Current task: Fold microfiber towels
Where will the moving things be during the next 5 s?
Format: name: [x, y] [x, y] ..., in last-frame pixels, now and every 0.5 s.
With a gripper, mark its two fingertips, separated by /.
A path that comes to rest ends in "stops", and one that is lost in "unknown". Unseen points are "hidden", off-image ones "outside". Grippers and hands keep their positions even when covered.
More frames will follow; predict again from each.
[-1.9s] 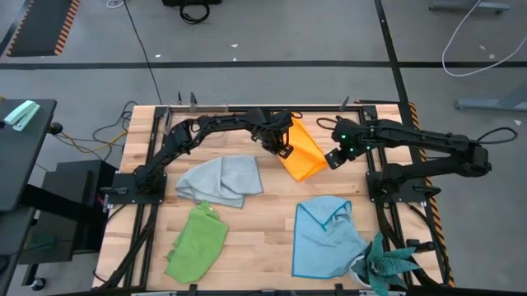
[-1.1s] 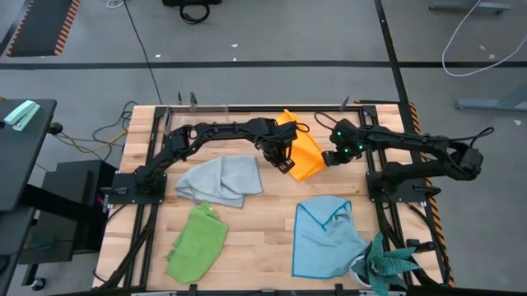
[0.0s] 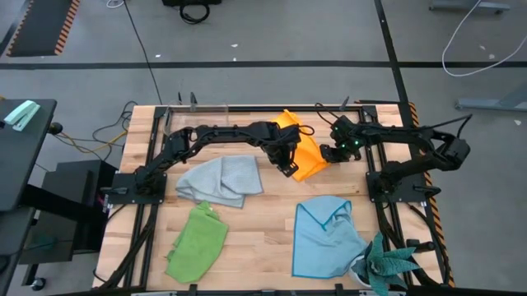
robot's left gripper: [284, 165]/[287, 169] [283, 165]/[287, 169] [284, 164]/[287, 167] [283, 168]/[283, 168] [280, 181]/[280, 181] [285, 180]/[287, 181] [288, 175]/[293, 177] [285, 179]/[290, 180] [290, 180]/[296, 180] [290, 186]/[298, 186] [292, 182]/[298, 182]

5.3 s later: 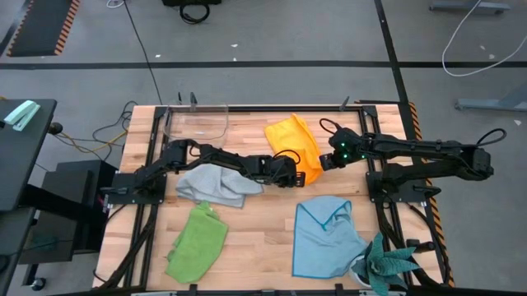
orange microfiber towel: [295, 149] [295, 146] [295, 143] [294, 138] [292, 135] [287, 130] [282, 127] stops
robot's left gripper: [295, 180]/[296, 180] [300, 174]/[300, 174] [302, 164]/[302, 164] [291, 153]/[291, 153] [287, 143]/[287, 143] [271, 129]/[271, 129] [264, 121]/[264, 121] [265, 115]/[267, 115] [261, 110]/[267, 112] [259, 118]/[266, 120] [251, 120]/[259, 122]
robot's right gripper: [322, 165]/[322, 165] [322, 162]/[322, 162] [324, 160]/[324, 160] [329, 145]/[329, 145] [316, 136]/[316, 136] [301, 120]/[301, 120] [299, 118]/[299, 118] [299, 117]/[302, 116] [296, 116]/[304, 115] [293, 115]/[300, 114] [297, 127]/[304, 124]

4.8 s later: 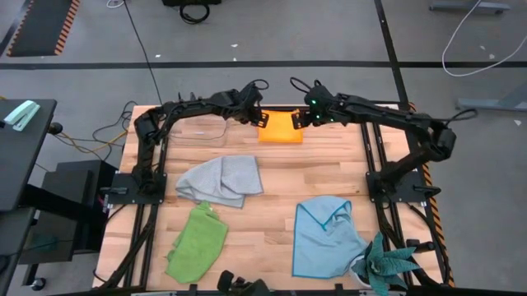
robot's left gripper: [251, 119]/[258, 121] [250, 122]/[260, 123] [257, 132]/[266, 131] [257, 129]/[266, 127] [257, 131]/[267, 129] [257, 131]/[267, 129] [257, 132]/[267, 131] [256, 133]/[267, 132] [256, 135]/[265, 134] [256, 138]/[266, 137] [268, 142]/[277, 141]
robot's right gripper: [298, 120]/[305, 119] [305, 137]/[311, 132] [314, 146]/[319, 140] [316, 146]/[320, 140] [315, 146]/[320, 140] [313, 144]/[318, 138] stops

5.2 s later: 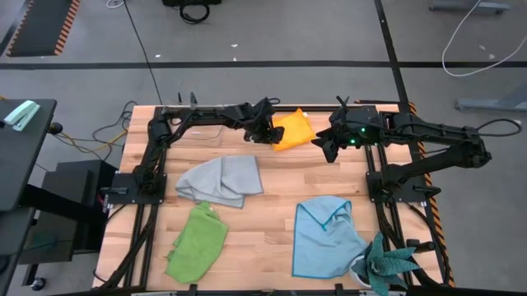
orange microfiber towel: [291, 130] [291, 130] [291, 130] [291, 130] [291, 130] [291, 131] [290, 131] [291, 132] [293, 138] [301, 147] [303, 149]
robot's left gripper: [271, 142]/[278, 142] [282, 136]/[289, 135] [285, 137]/[291, 135] [285, 139]/[289, 138] [280, 142]/[283, 141] [284, 134]/[286, 134] [282, 129]/[284, 129] [283, 127]/[284, 127] [278, 130]/[279, 130] [273, 133]/[274, 133] [262, 137]/[264, 137]
robot's right gripper: [312, 141]/[316, 135] [313, 143]/[318, 137] [316, 147]/[320, 140] [316, 153]/[320, 146] [315, 153]/[319, 147] [303, 137]/[307, 136] [296, 127]/[296, 127] [298, 131]/[298, 131] [309, 147]/[309, 147] [317, 155]/[317, 155] [312, 142]/[313, 142]

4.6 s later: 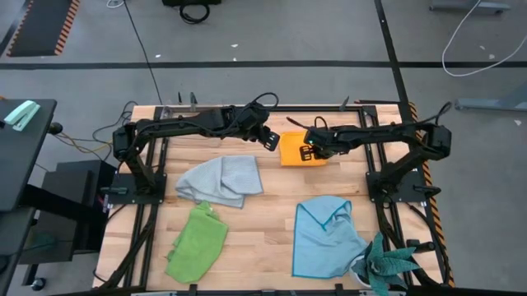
robot's left gripper: [271, 133]/[272, 134] [267, 141]/[268, 141] [271, 148]/[273, 148] [281, 142]/[282, 142] [285, 143]/[286, 143] [287, 146]/[288, 146] [285, 148]/[286, 148] [280, 149]/[285, 148] [274, 150]/[284, 148] [279, 154]/[289, 151] [287, 156]/[296, 153]
robot's right gripper: [315, 153]/[315, 153] [314, 140]/[315, 140] [326, 150]/[327, 150] [329, 158]/[329, 158] [329, 158]/[329, 158] [329, 158]/[329, 158] [330, 171]/[330, 171] [340, 173]/[340, 173] stops

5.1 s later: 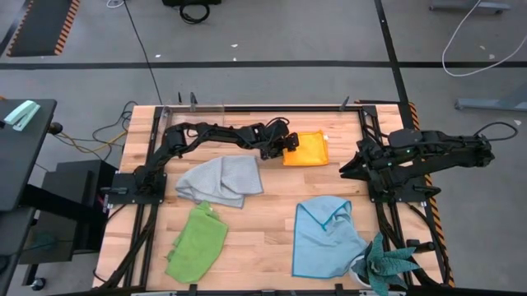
orange microfiber towel: [306, 149] [309, 147] [312, 142] [309, 130] [287, 112] [253, 112] [235, 108] [225, 110] [221, 104] [215, 117] [208, 121]
robot's left gripper: [287, 156]/[296, 153] [291, 152]/[296, 150] [304, 141]/[304, 140] [307, 124]/[307, 124] [291, 105]/[291, 105] [252, 101]/[252, 101] [230, 98]/[231, 98] [224, 98]/[224, 98] [219, 95]/[219, 95] [210, 106]/[210, 106] [190, 120]/[190, 120]
robot's right gripper: [340, 177]/[339, 172] [339, 177]/[338, 172] [337, 176]/[336, 172] [336, 173]/[335, 169] [335, 170]/[335, 165] stops

